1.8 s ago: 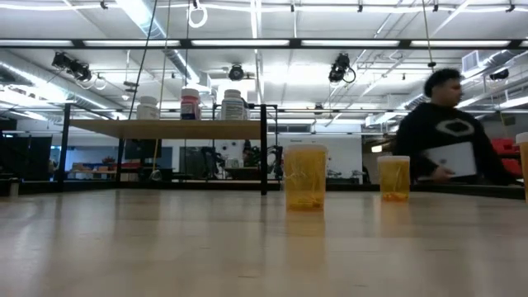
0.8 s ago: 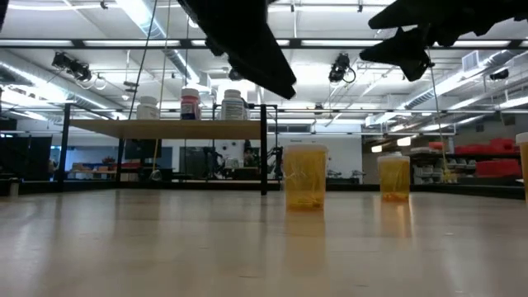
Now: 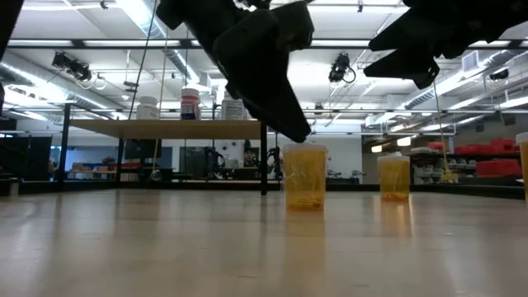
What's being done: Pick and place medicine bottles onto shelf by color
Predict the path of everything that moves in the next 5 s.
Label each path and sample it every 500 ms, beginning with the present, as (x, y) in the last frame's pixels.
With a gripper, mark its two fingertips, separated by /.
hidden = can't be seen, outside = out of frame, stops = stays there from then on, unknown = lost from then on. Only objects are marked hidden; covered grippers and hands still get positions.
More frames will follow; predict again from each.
amber pill bottle with white cap: (305, 177) (305, 177) (305, 177) (305, 177) (305, 177) (304, 177) (280, 152) (217, 96) (173, 74) (149, 72) (146, 85)
robot's left gripper: (304, 140)/(308, 133) (309, 148)/(313, 142) (312, 153)/(317, 149) (313, 167)/(319, 165) (320, 161)/(326, 159) (320, 161)/(326, 159) (298, 145)/(301, 140) (228, 82)/(225, 74) (181, 67)/(178, 61) (154, 67)/(157, 64) (146, 80)/(154, 80)
robot's right gripper: (367, 51)/(363, 75) (368, 53)/(363, 77) (368, 53)/(363, 76) (369, 55)/(364, 78) (369, 55)/(364, 79) (369, 55)/(364, 79) (369, 56)/(365, 79) (371, 60)/(367, 83) stops

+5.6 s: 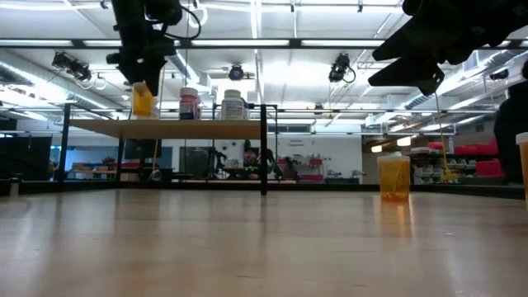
robot's left gripper: (144, 96)/(155, 96) (142, 103)/(154, 104) (142, 104)/(155, 104) (141, 97)/(154, 96) (159, 73)/(170, 67) (172, 10)/outside outside outside outside outside outside
robot's right gripper: (372, 61)/(367, 84) (372, 62)/(368, 85) (372, 62)/(368, 85) (372, 61)/(368, 85) (372, 61)/(368, 85) (371, 61)/(368, 85) (370, 62)/(367, 86) (366, 64)/(366, 86) (362, 65)/(365, 86) (340, 58)/(345, 77) (344, 61)/(352, 76)

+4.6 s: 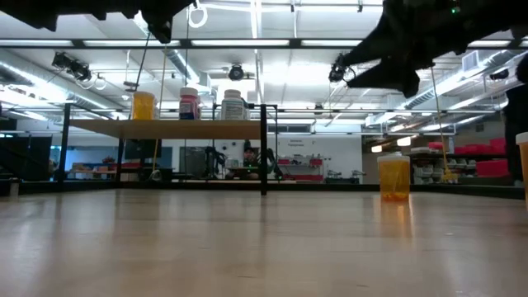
robot's right gripper: (340, 66)/(346, 86) (353, 69)/(360, 80) (382, 106)/(388, 113) (397, 121)/(407, 124) (399, 159)/(408, 155) (395, 158)/(405, 157) (388, 156)/(399, 156) (388, 159)/(401, 159) (386, 163)/(399, 163) (385, 163)/(399, 163) (381, 162)/(394, 163)

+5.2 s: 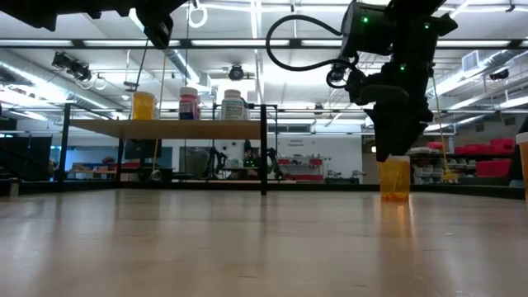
amber pill bottle with white cap: (394, 178) (394, 178) (394, 178) (394, 178) (394, 178) (394, 178) (394, 178) (394, 178) (394, 178) (391, 178) (384, 178)
robot's left gripper: outside outside outside outside outside outside outside outside (203, 15)/outside (208, 11)/outside (212, 23)/(210, 8)
robot's right gripper: (380, 162)/(394, 162) (380, 162)/(394, 162) (381, 162)/(395, 163) (380, 161)/(394, 163) (379, 161)/(393, 163) (379, 161)/(394, 163) (399, 177)/(411, 176) (389, 175)/(400, 174) (382, 173)/(395, 175) (377, 169)/(389, 172) (366, 158)/(375, 162)

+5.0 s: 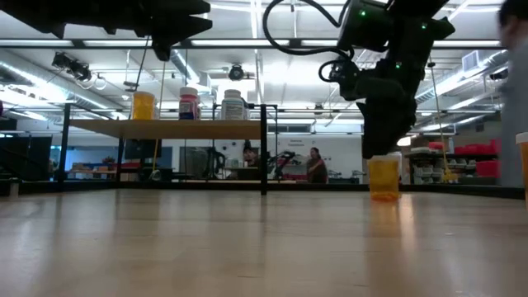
amber pill bottle with white cap: (384, 178) (384, 178) (371, 165) (349, 144) (307, 81) (258, 65) (221, 97) (190, 123) (183, 132) (173, 145) (168, 153)
robot's left gripper: (212, 23)/(210, 8) (212, 27)/(209, 13) (212, 27)/(209, 13) (212, 12)/outside outside outside (176, 10)/outside (170, 15)/(168, 6) (171, 12)/(169, 2) (177, 14)/(174, 5) (179, 28)/(179, 23)
robot's right gripper: (366, 158)/(375, 162) (380, 165)/(390, 165) (380, 164)/(389, 165) (368, 153)/(377, 157) (303, 54)/(312, 69) (255, 54)/(266, 66) (220, 64)/(231, 76) (186, 109)/(199, 118) (182, 111)/(196, 120) (171, 131)/(185, 138) (165, 134)/(180, 142)

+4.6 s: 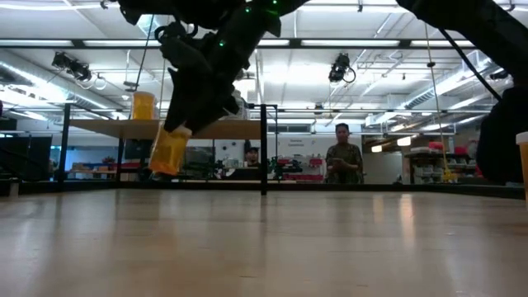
amber pill bottle with white cap: (170, 148) (167, 155) (167, 162) (167, 171) (164, 175) stops
robot's left gripper: (177, 12)/(175, 4) (179, 29)/(179, 23) (182, 29)/(182, 23) (183, 26)/(183, 21) (183, 27)/(183, 22) (179, 34)/(179, 28) (182, 42)/(181, 36) (182, 40)/(182, 34) (194, 26)/(194, 20) (226, 58)/(229, 49) (190, 122)/(191, 120)
robot's right gripper: (168, 127)/(183, 134) (166, 135)/(181, 142) (164, 135)/(180, 142) (166, 152)/(181, 158) (162, 149)/(179, 156) (187, 141)/(201, 148) (234, 138)/(243, 142) (260, 68)/(263, 77) (328, 72)/(326, 87) (357, 72)/(348, 90) (364, 77)/(351, 91)

